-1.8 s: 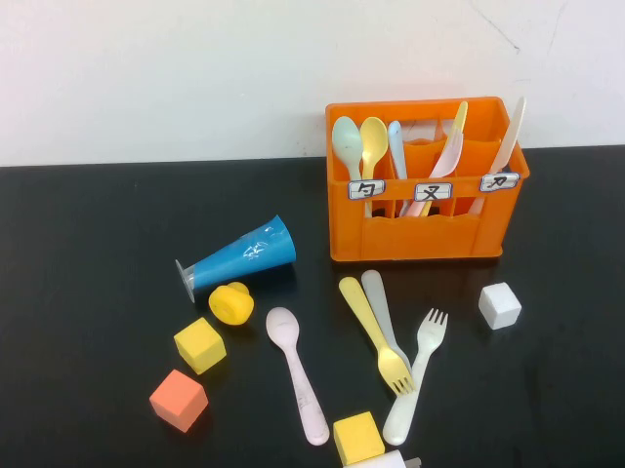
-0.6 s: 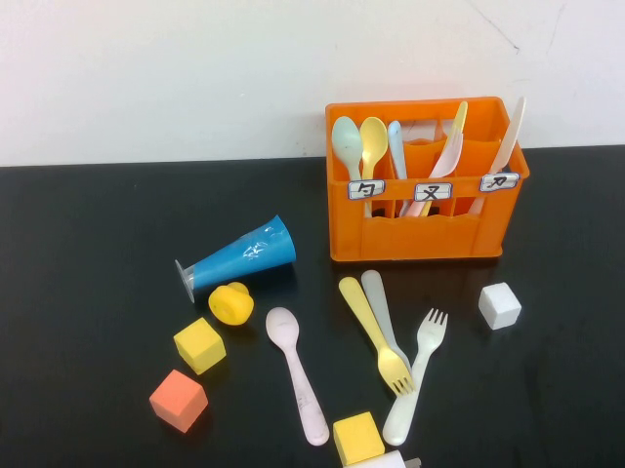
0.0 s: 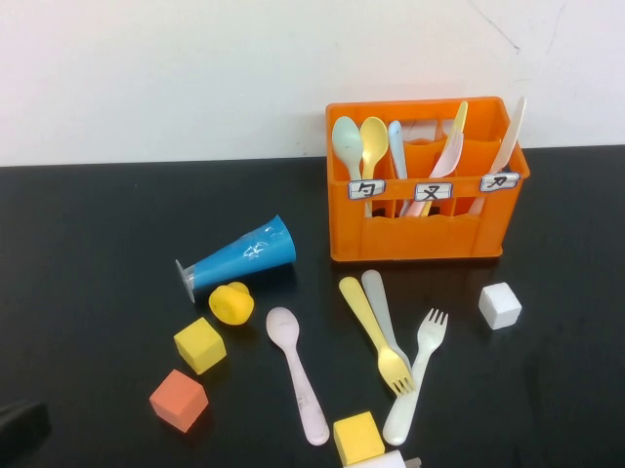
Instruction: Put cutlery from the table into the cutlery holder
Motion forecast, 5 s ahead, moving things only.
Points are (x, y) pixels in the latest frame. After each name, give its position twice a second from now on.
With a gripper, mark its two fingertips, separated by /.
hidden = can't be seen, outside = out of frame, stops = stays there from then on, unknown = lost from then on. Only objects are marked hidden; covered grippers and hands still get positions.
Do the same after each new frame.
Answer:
pink spoon: (298, 375) (298, 375) (298, 375) (298, 375) (296, 380) (294, 384) (301, 395) (341, 409) (365, 413) stops
yellow cube: (358, 439) (358, 439) (358, 439) (358, 439) (358, 439) (358, 439) (358, 439) (358, 439) (366, 438) (378, 436) (390, 435)
white fork: (416, 377) (416, 377) (416, 377) (416, 377) (416, 377) (416, 377) (416, 377) (417, 377) (420, 377) (426, 377) (432, 377)
white block: (379, 463) (379, 463) (379, 463) (379, 463) (379, 463) (379, 463) (379, 463) (379, 463) (382, 464) (388, 465) (394, 466)
robot's left gripper: (47, 404)/(47, 404) (106, 335)/(106, 335) (279, 353)/(286, 357) (290, 358)/(328, 351) (291, 382)/(330, 372) (309, 385)/(319, 384) (286, 409)/(295, 409) (274, 298)/(275, 298) (288, 366)/(318, 392) (335, 427)/(350, 463) (363, 423)/(377, 459)

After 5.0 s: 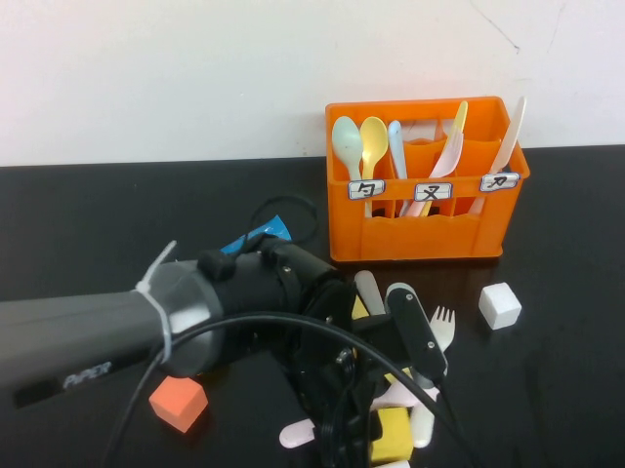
pink spoon: (363, 413) (357, 413) (351, 412) (331, 304) (308, 168) (329, 98) (357, 130) (383, 174) stops
robot's left gripper: (363, 423)/(377, 459) (370, 418)/(384, 451) (375, 417)/(381, 428) (374, 340)/(382, 351) (306, 155)/(319, 159) (333, 114)/(345, 116) (358, 126)/(371, 127) (367, 121)/(398, 126) (343, 198)/(344, 198) (249, 276)/(249, 276) (163, 350)/(163, 351)

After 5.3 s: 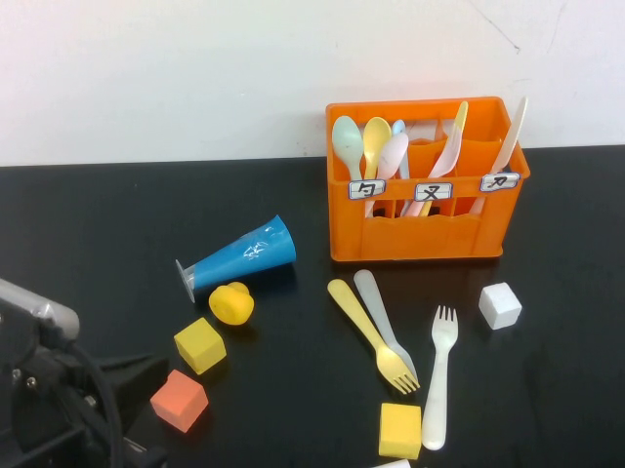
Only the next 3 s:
robot's left gripper: (170, 369)/(170, 369) (65, 412)/(65, 412) outside outside stops

